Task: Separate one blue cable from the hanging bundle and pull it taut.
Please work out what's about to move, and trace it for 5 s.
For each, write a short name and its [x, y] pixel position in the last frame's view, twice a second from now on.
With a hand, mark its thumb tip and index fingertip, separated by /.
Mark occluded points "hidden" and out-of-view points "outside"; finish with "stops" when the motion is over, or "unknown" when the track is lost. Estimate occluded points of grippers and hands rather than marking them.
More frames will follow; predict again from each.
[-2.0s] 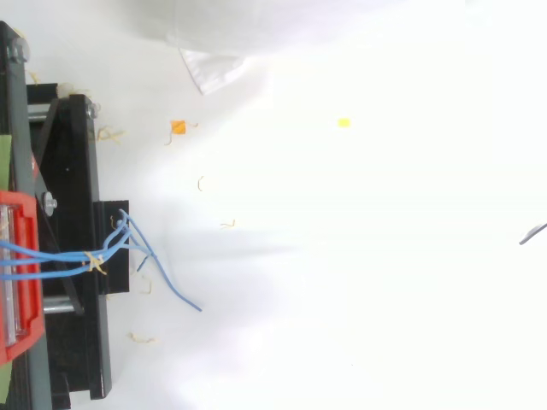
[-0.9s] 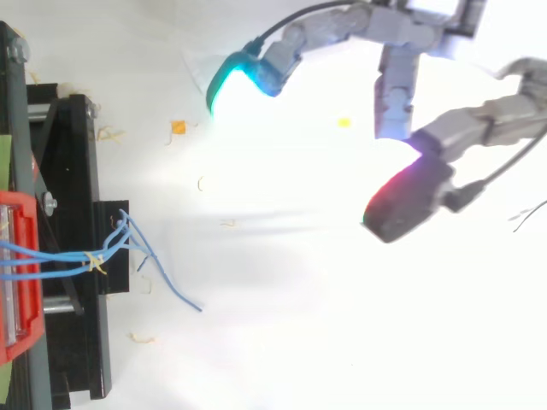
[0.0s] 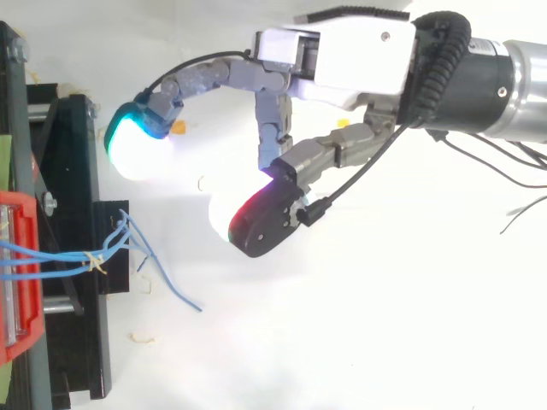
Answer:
blue cable: [84, 255] [84, 255] [84, 255] [89, 270] [96, 275] [98, 278] [104, 276] [104, 272] [106, 270] [108, 269] [112, 268]
blue cable: [109, 249] [109, 249] [109, 249] [111, 268] [118, 277] [120, 280] [122, 278] [122, 275] [124, 271] [126, 270] [128, 269]
blue cable: [86, 268] [86, 268] [86, 268] [92, 281] [100, 285] [103, 289] [107, 289] [107, 284] [109, 282] [110, 281] [114, 279]
robot hand: [223, 231]/[130, 168] [181, 250]/[103, 184] [158, 296]/[75, 221] [154, 350]/[82, 275] [156, 355]/[96, 290] [143, 321]/[102, 298] [130, 303]/[109, 306] [138, 315]/[115, 302] [135, 298]/[119, 300] [136, 292]/[125, 299] [144, 292]/[134, 296]

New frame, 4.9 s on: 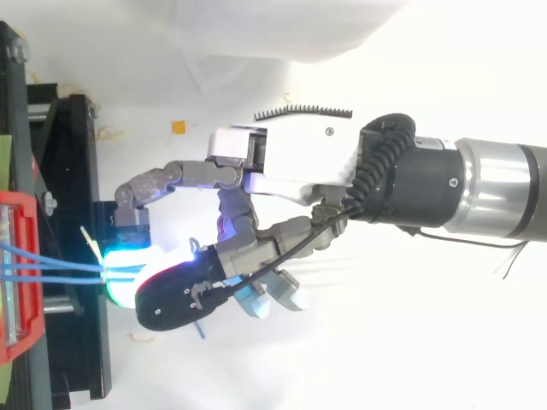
blue cable: [109, 269] [124, 265] [131, 270] [136, 275] stops
blue cable: [127, 270] [136, 266] [141, 270] [147, 276] [149, 278] [151, 280] [152, 277] stops
blue cable: [111, 280] [125, 276] [132, 282] [137, 288] [138, 290] [141, 292] [141, 288] stops
robot hand: [138, 293]/[127, 298] [170, 289]/[162, 288] [182, 293]/[175, 286] [188, 304]/[183, 295] [205, 315]/[191, 299] [196, 329]/[199, 303] [192, 314]/[200, 298] [185, 305]/[200, 296] [185, 303]/[200, 295] [192, 306]/[200, 295] [193, 307]/[198, 295]

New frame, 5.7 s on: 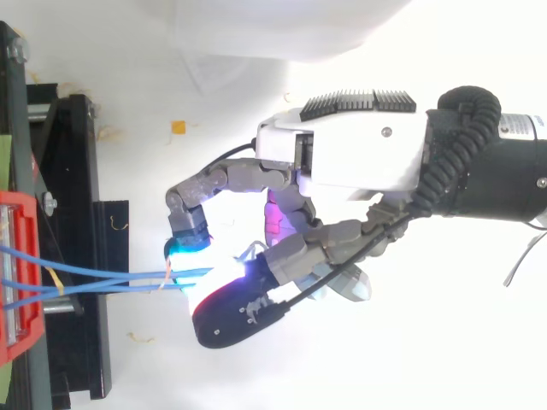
blue cable: [151, 277] [151, 276] [146, 279] [142, 283] [142, 284] stops
blue cable: [140, 288] [140, 285] [136, 290] [133, 294] [133, 297] [134, 299] [133, 298] [134, 297] [134, 299] stops
robot hand: [193, 309]/[195, 296] [195, 310]/[192, 294] [178, 309]/[183, 298] [163, 310]/[174, 302] [182, 328]/[177, 303] [202, 346]/[179, 303] [169, 314]/[180, 302] [174, 319]/[180, 302] [176, 322]/[181, 302] [177, 324]/[182, 302] [180, 329]/[183, 302]

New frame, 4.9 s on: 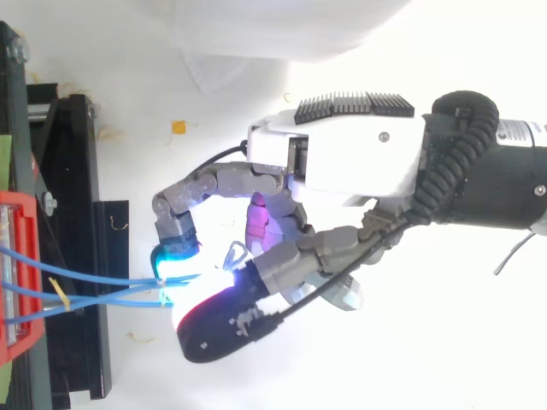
blue cable: [132, 282] [134, 283] [135, 284] [136, 287] [137, 289] [139, 291] [140, 292] [144, 291] [142, 288] [143, 287] [144, 283]
blue cable: [144, 287] [145, 287] [146, 289] [147, 294] [148, 296] [149, 298] [150, 304] [152, 314] [115, 243] stops
blue cable: [134, 303] [136, 304] [138, 305] [138, 304] [138, 303] [138, 305] [138, 304] [140, 302] [90, 284] [91, 287] [91, 289]
robot hand: [177, 325]/[183, 302] [194, 345]/[186, 302] [204, 355]/[188, 301] [184, 324]/[188, 301] [176, 313]/[188, 301] [176, 322]/[189, 301] [172, 308]/[189, 300] [191, 324]/[189, 299] [174, 319]/[189, 300] [177, 313]/[190, 299] [178, 306]/[190, 295]

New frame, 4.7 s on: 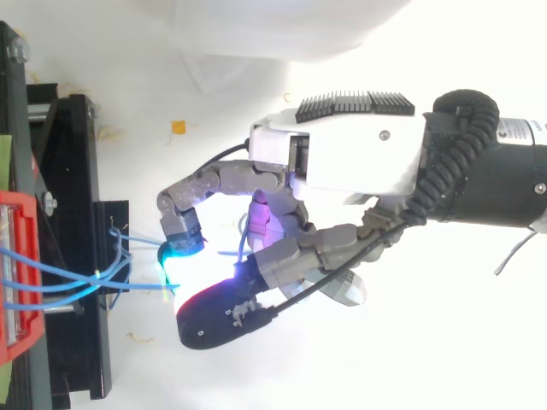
blue cable: [144, 287] [144, 281] [146, 278] [145, 281] [147, 290] [152, 302] [155, 279] [160, 253] [168, 251] [175, 254] [178, 254]
robot hand: [178, 310]/[190, 298] [178, 303]/[190, 293] [184, 301]/[196, 292] [181, 301]/[192, 292] [189, 313]/[199, 304] [206, 332]/[215, 323] [215, 297]/[225, 292] [230, 265]/[241, 263] [254, 267]/[262, 261] [272, 273]/[277, 265] [278, 274]/[283, 266]

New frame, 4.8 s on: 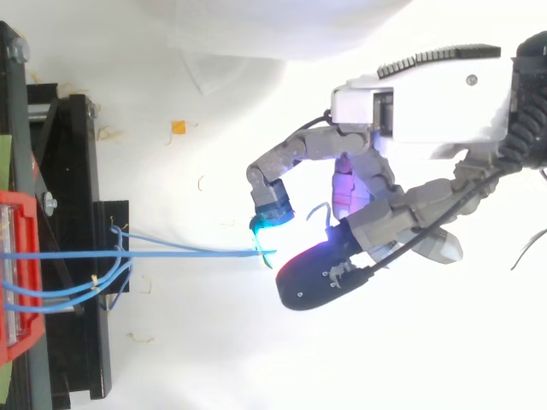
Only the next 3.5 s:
blue cable: [177, 254] [179, 254] [181, 256] [181, 260] [181, 261] [181, 262] [180, 264] [179, 266]
robot hand: [276, 273]/[282, 266] [282, 274]/[285, 266] [288, 278]/[290, 269] [293, 282]/[293, 273] [294, 283]/[293, 273] [292, 283]/[292, 274] stops

